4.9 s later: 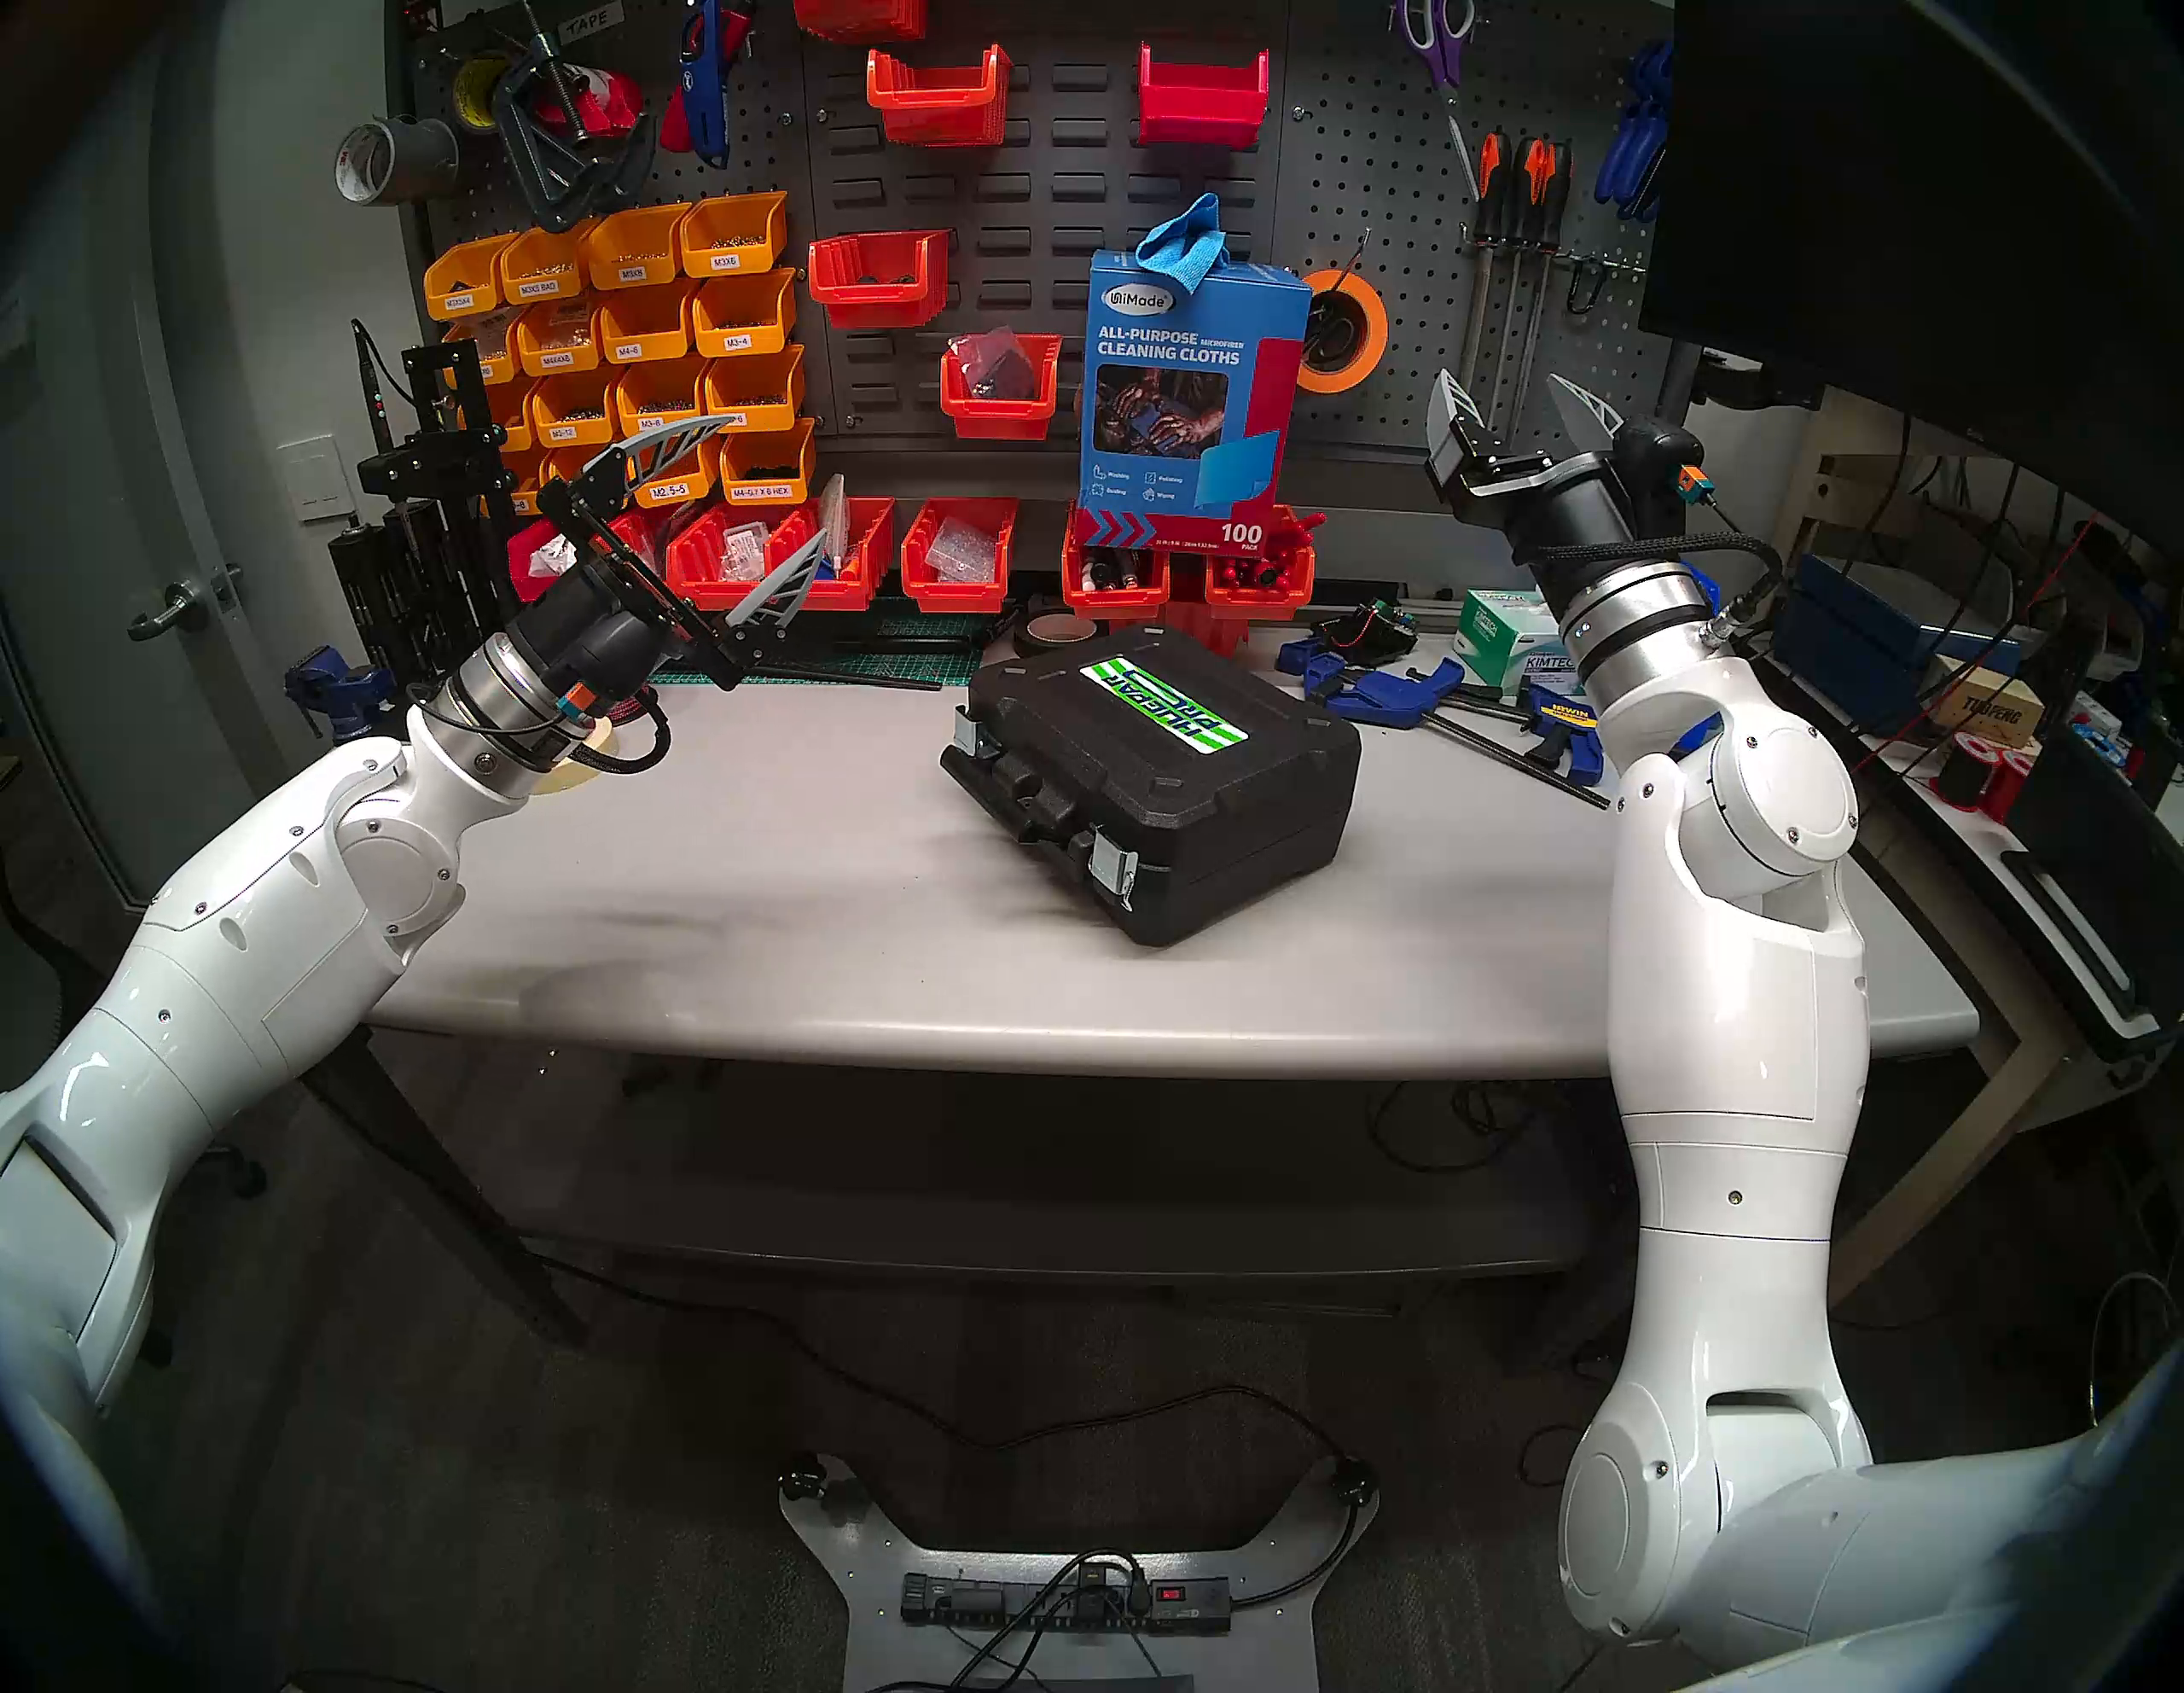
robot's left gripper: (684, 457)/(776, 562) (594, 442)/(707, 530) (648, 460)/(761, 527) (671, 501)/(765, 580) (670, 556)/(755, 617) (692, 618)/(781, 659) (691, 634)/(783, 662) (699, 651)/(791, 671) (747, 664)/(751, 665) (796, 671)/(800, 672) (841, 681)/(844, 681)

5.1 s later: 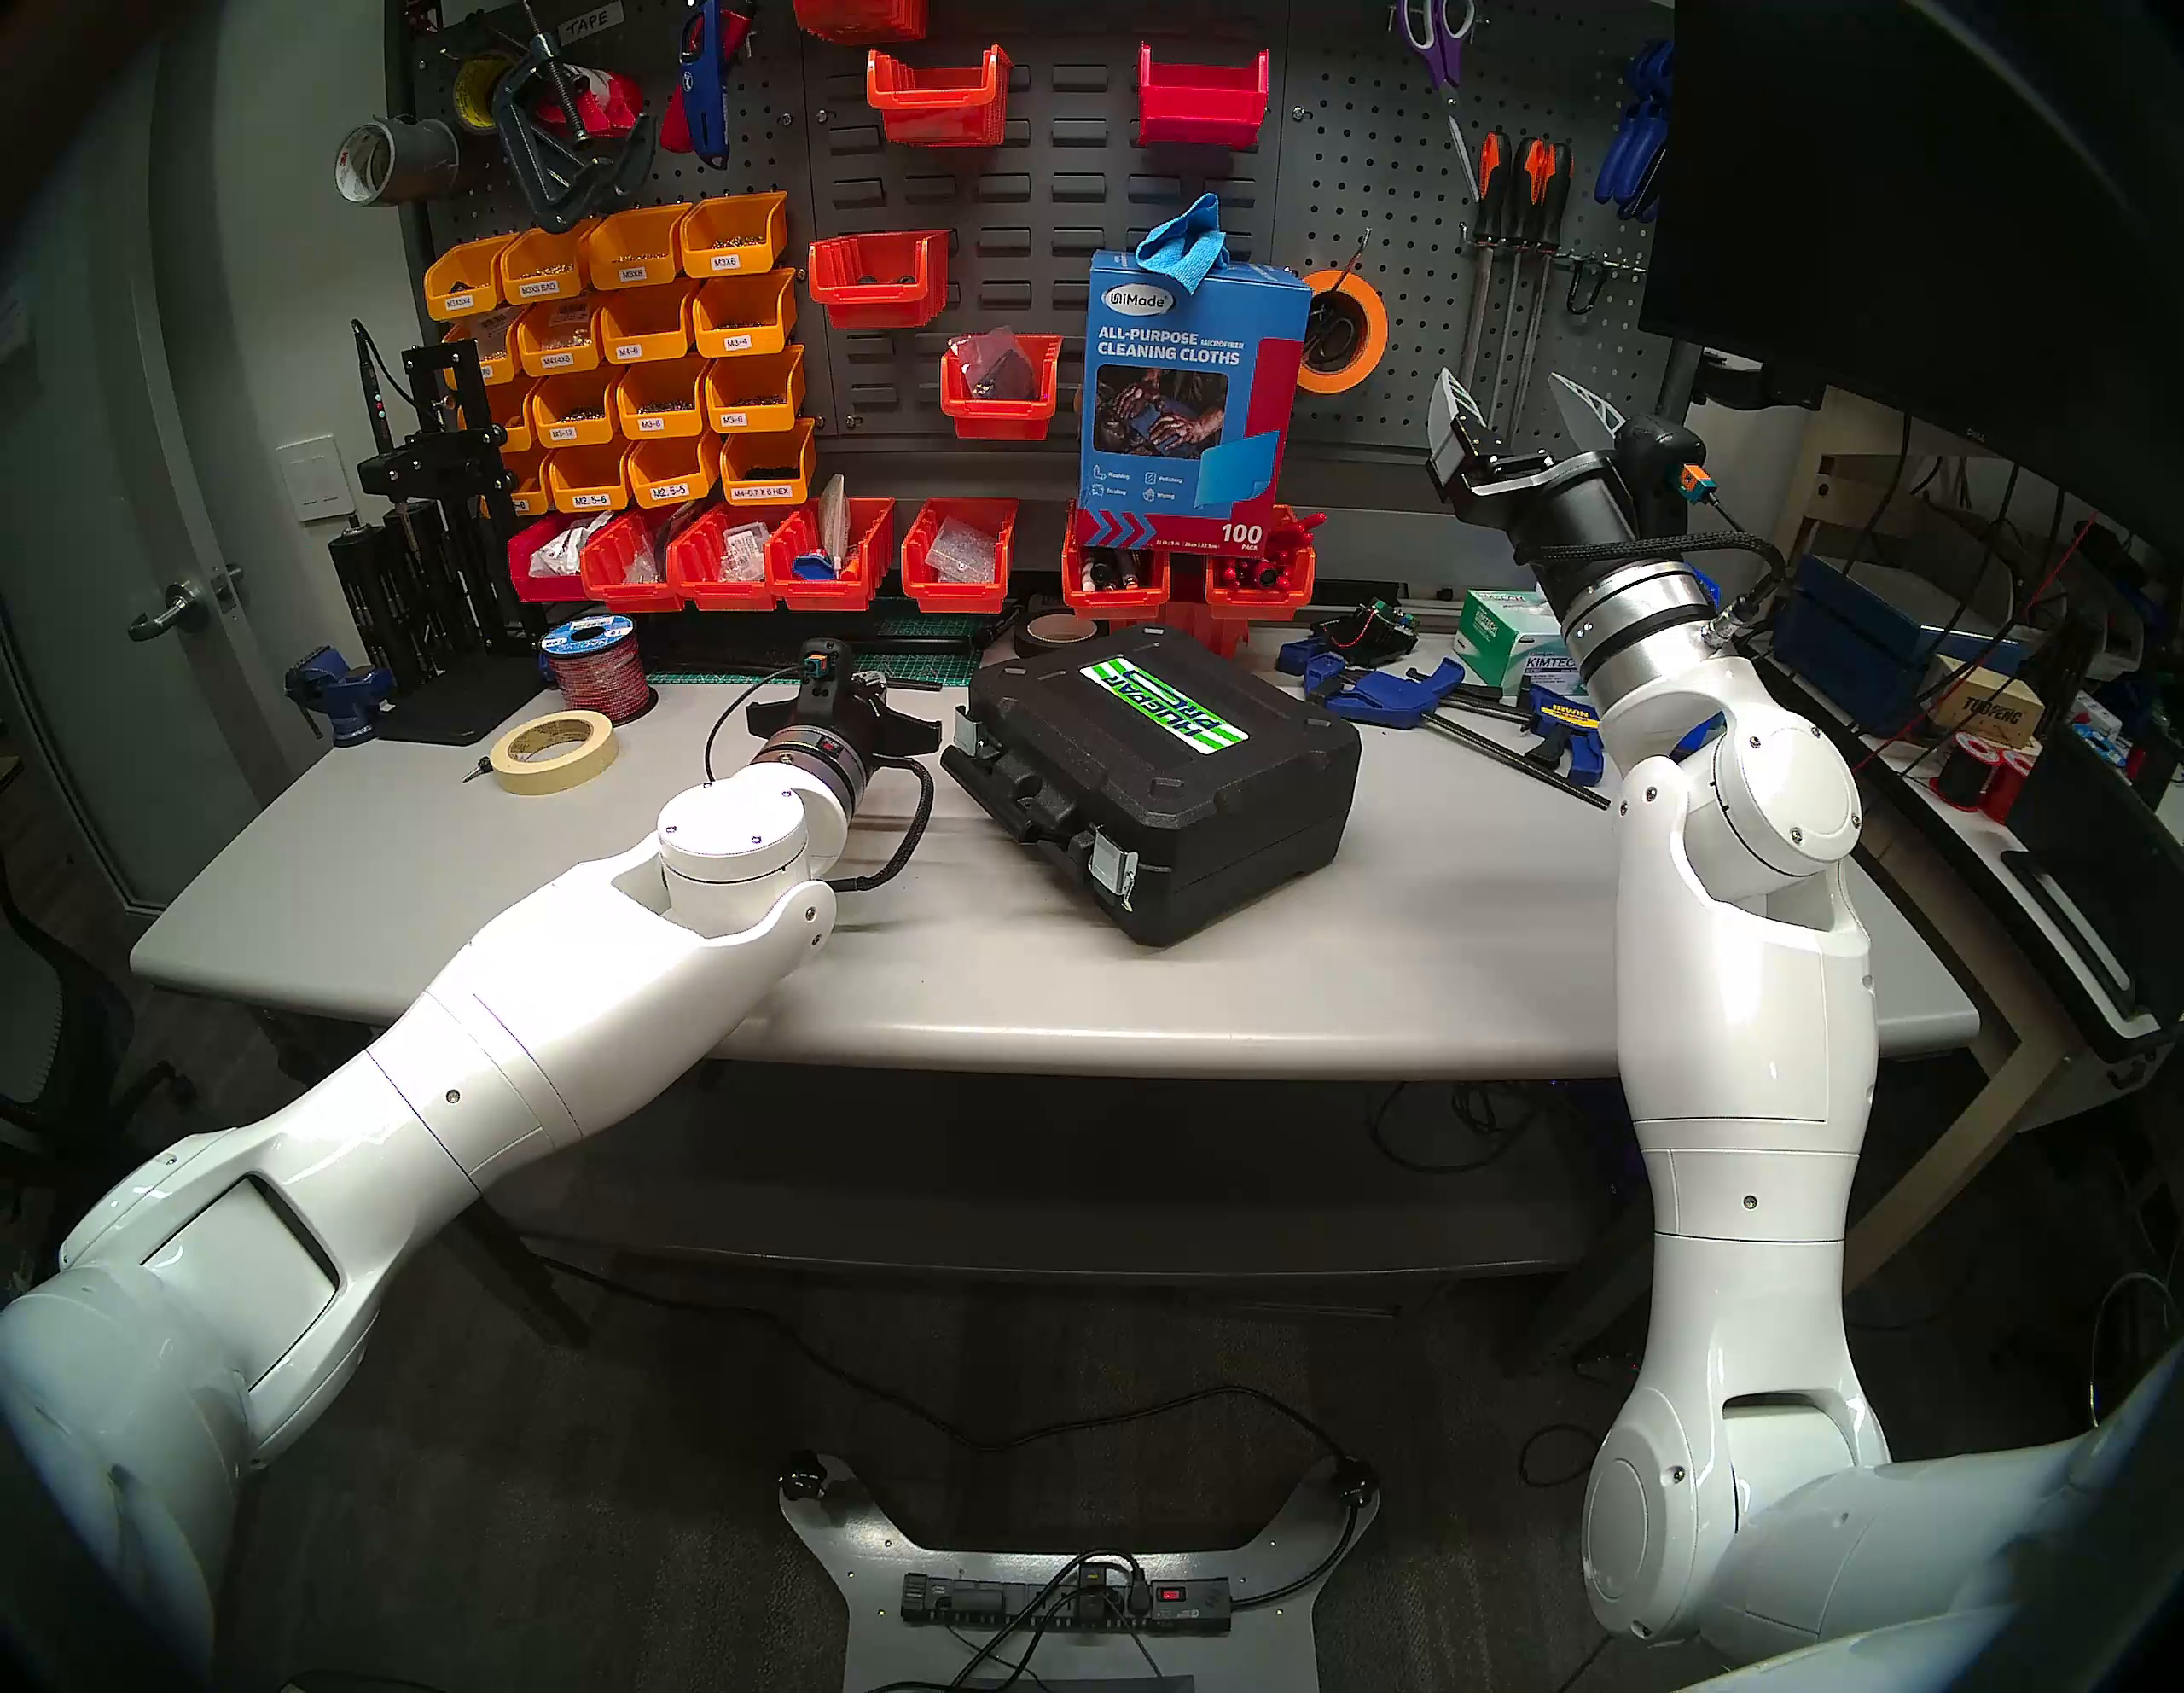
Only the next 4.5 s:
black tool box with green label: (1157, 778) (1167, 788) (1170, 792) (1208, 806) (1222, 809) (1273, 804) (1308, 802) stops
robot's left gripper: (858, 684)/(862, 685) (912, 724)/(916, 725) (912, 735)/(916, 735) (970, 757)/(974, 758) (986, 784)/(990, 785) (1033, 793)/(1037, 793) (1088, 809)/(1093, 809) (974, 718)/(1053, 705) (793, 447)/(915, 435) (867, 435)/(988, 477)

